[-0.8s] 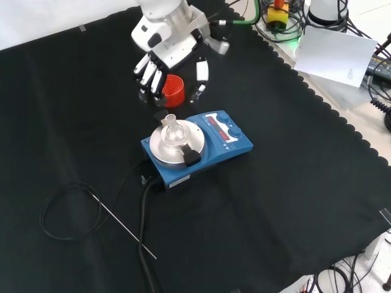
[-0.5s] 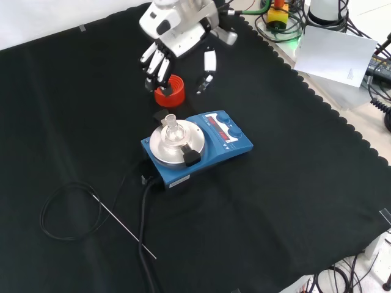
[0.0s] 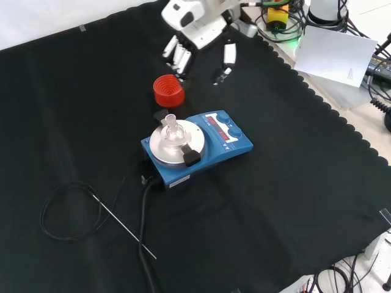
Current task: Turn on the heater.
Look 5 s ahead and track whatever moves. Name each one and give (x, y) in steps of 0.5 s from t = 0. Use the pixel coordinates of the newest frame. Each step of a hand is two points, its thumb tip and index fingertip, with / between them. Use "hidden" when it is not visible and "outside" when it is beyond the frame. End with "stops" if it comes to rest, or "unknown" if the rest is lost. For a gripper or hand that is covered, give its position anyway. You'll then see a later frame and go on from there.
white five-fingered robot hand: (216, 84)/(186, 85) (239, 86)/(209, 91) (254, 90)/(225, 99) (258, 96)/(231, 110) (260, 101)/(234, 118) (259, 107)/(234, 125) (257, 109)/(233, 126) (256, 110)/(233, 128) stops

